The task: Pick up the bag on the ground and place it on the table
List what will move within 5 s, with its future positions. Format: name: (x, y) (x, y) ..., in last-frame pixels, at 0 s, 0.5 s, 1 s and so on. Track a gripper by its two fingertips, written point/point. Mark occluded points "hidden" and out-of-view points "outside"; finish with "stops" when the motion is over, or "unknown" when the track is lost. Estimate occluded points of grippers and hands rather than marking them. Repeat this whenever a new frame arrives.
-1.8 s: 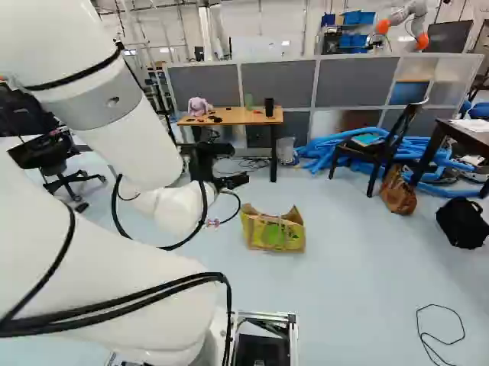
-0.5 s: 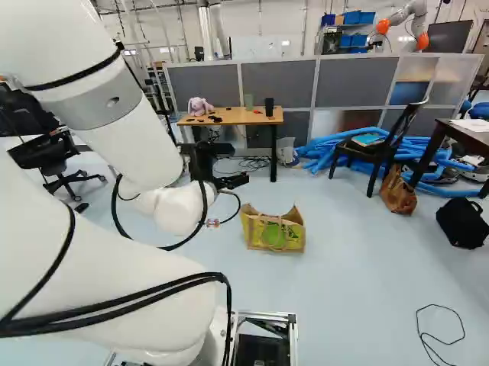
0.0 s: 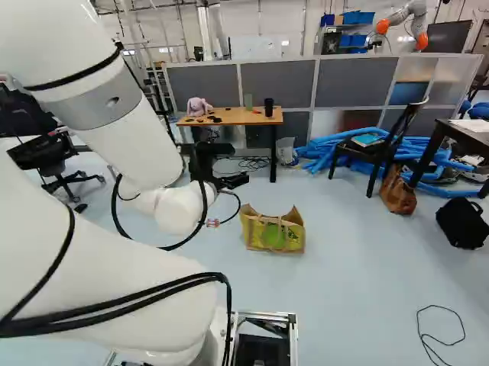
yellow-green printed tote bag: (273, 230) (272, 235) (271, 240) (265, 245) (256, 256) (249, 271) (247, 277) stops
robot's right gripper: (207, 176)/(241, 176) (207, 176)/(241, 176) (207, 176)/(241, 176) (207, 176)/(241, 176) (207, 176)/(241, 176) (207, 176)/(241, 176) (207, 176)/(241, 176) (210, 185)/(243, 186) (213, 197)/(244, 197) (215, 207)/(246, 208) (222, 222)/(252, 225)

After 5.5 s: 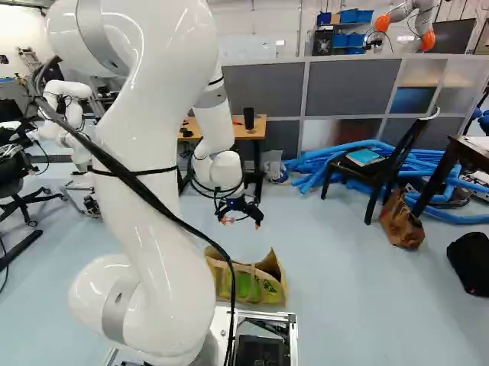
robot's right gripper: (226, 227)/(255, 231) (227, 233)/(256, 236) (228, 238)/(256, 242) (230, 241)/(255, 250) (233, 243)/(254, 257) (236, 246)/(251, 264) (240, 249)/(248, 270) (243, 253)/(244, 275) (246, 257)/(242, 279) (247, 261)/(242, 282) (247, 265)/(243, 286)

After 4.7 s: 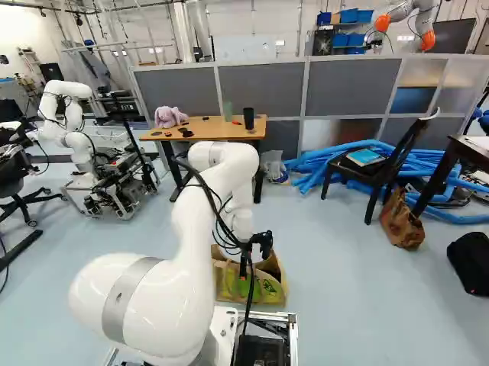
yellow-green printed tote bag: (247, 278) (247, 278) (247, 278) (247, 279) (248, 278) (248, 275) (247, 271) (247, 267) (247, 263) (246, 259) (245, 254)
robot's right gripper: (247, 262)/(242, 284) (247, 267)/(243, 286) (246, 275)/(245, 281) (245, 277)/(245, 278) (245, 273)/(245, 274) (244, 270)/(244, 271) (244, 266)/(244, 267) (243, 262)/(243, 263) (243, 257)/(242, 258) (242, 253)/(242, 254) (241, 248)/(241, 249)

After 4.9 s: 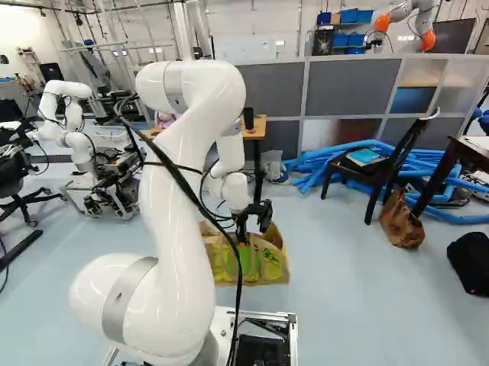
yellow-green printed tote bag: (245, 255) (244, 250) (242, 243) (241, 236) (240, 228) (239, 220) (240, 213) (239, 206) (238, 200) (236, 193) (234, 186)
robot's right gripper: (242, 249)/(241, 250) (241, 244)/(241, 245) (240, 239)/(240, 240) (240, 231)/(240, 232) (240, 222)/(240, 223) (239, 215)/(239, 216) (240, 207)/(239, 208) (240, 199)/(240, 200) (239, 193)/(238, 194) (237, 187)/(237, 188) (236, 180)/(235, 181)

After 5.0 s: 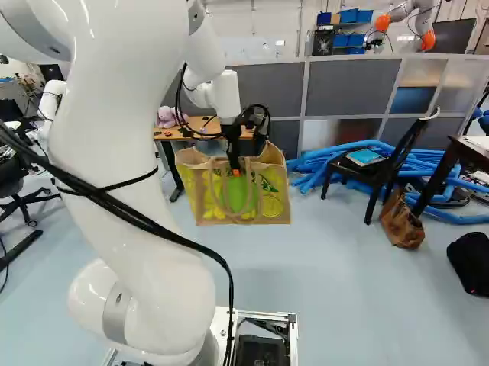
yellow-green printed tote bag: (234, 186) (232, 180) (229, 174) (227, 167) (228, 162) (228, 152) (228, 143) (228, 131) (228, 126) stops
robot's right gripper: (236, 180)/(235, 181) (234, 173)/(233, 174) (231, 167)/(231, 168) (230, 161)/(229, 161) (231, 156)/(230, 157) (230, 146)/(230, 147) (230, 136)/(230, 136) (230, 124)/(229, 125) (230, 120)/(229, 121) stops

